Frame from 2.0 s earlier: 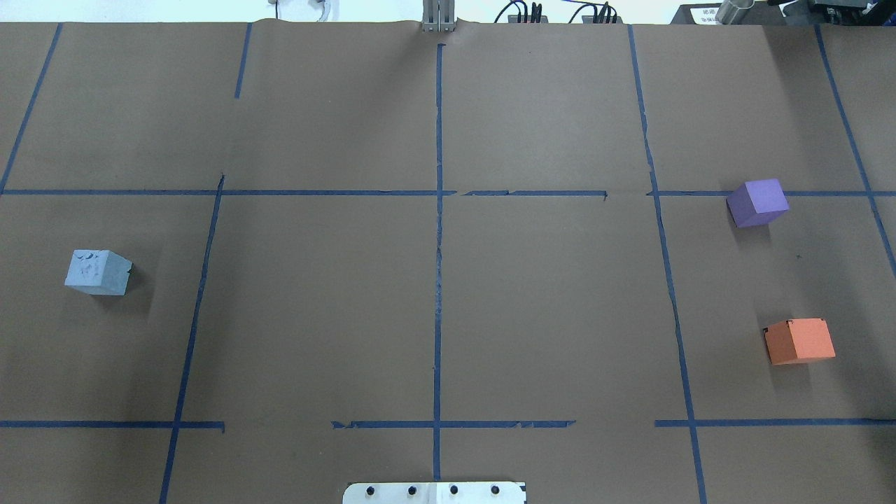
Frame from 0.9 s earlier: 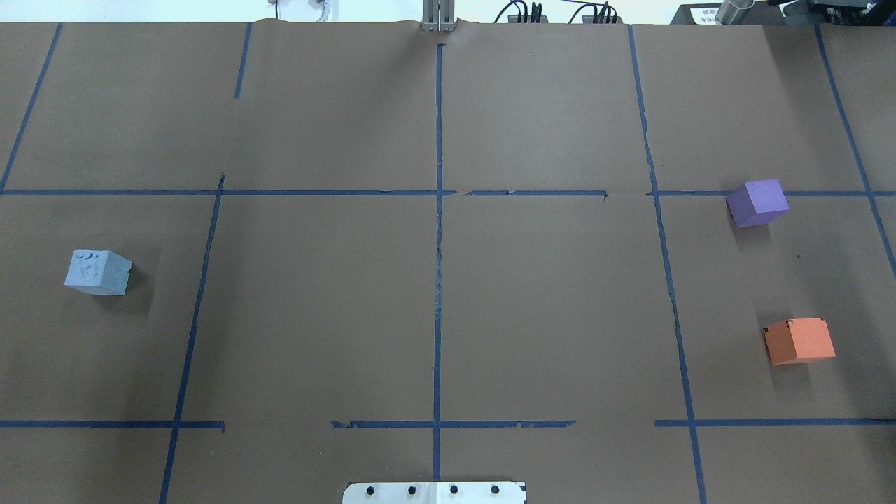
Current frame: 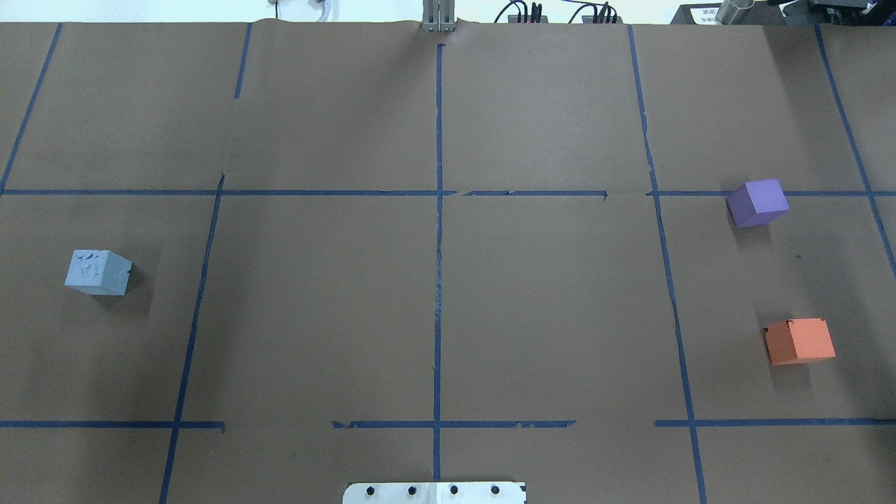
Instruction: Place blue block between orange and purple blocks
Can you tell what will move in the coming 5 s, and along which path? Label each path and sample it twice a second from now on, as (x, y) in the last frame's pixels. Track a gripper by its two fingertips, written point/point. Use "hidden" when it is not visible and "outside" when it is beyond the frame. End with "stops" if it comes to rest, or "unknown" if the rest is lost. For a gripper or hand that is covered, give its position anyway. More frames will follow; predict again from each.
light blue block: (98, 272) (98, 272) (98, 272) (98, 272) (105, 274) (117, 270) (311, 239) (408, 259) (434, 266) stops
robot's left gripper: outside outside/(34, 241) (65, 255)/(117, 255) (67, 258)/(119, 259) (80, 268)/(131, 270) (141, 242)/(172, 243) (301, 233)/(333, 235) (402, 252)/(434, 253) (418, 258)/(449, 260) (416, 258)/(458, 261) (420, 247)/(472, 250)

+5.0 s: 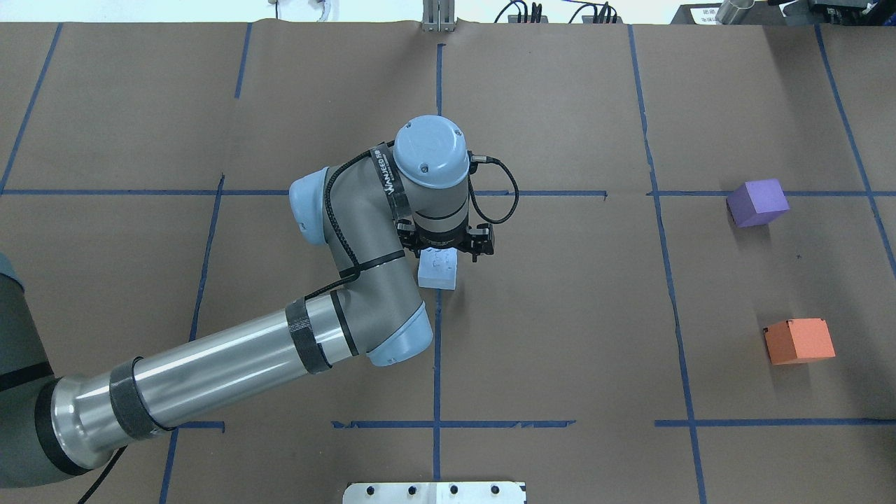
light blue block: (438, 266) (438, 266) (438, 266) (438, 266) (438, 266) (438, 266) (438, 266) (455, 264) (569, 250) (672, 246) (735, 254)
robot's left gripper: (420, 247)/(472, 250) (395, 203)/(449, 202) (279, 182)/(332, 188) (158, 177)/(209, 190) (113, 187)/(164, 204) (112, 186)/(164, 204) (111, 186)/(163, 203) (112, 186)/(164, 203) (112, 186)/(163, 204) (108, 188)/(160, 206) (106, 191)/(158, 208)
robot's right gripper: outside (879, 200)/outside (693, 167)/(750, 176) (518, 236)/(577, 242) (434, 252)/(489, 258) (407, 251)/(459, 257) (412, 265)/(461, 270) (431, 254)/(463, 258) (537, 243)/(571, 248) (667, 237)/(701, 239) (719, 251)/(754, 252)

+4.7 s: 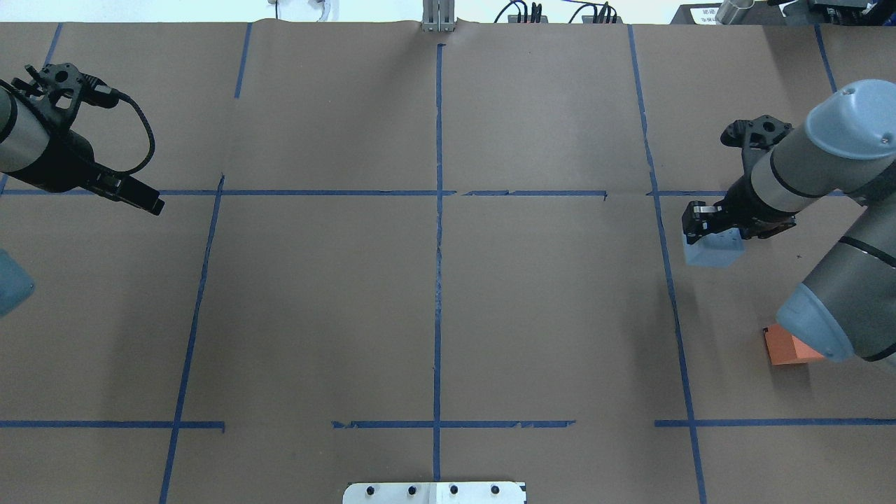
light blue block: (714, 245) (750, 261) (776, 272) stops
robot's left gripper: (106, 190)/(158, 207) (106, 191)/(158, 208) (108, 191)/(161, 207) (112, 190)/(165, 204) (111, 190)/(164, 204) (110, 190)/(164, 204) (109, 191)/(163, 205) (109, 191)/(162, 205) (78, 201)/(133, 215) outside/(11, 204) outside
robot's right gripper: (698, 243)/(732, 245) (733, 260)/(768, 260) (754, 272)/(789, 272) (750, 269)/(783, 271) (749, 266)/(782, 268) (751, 266)/(784, 267) (750, 265)/(788, 266) (756, 242)/(810, 245) (813, 199)/(870, 210) outside outside

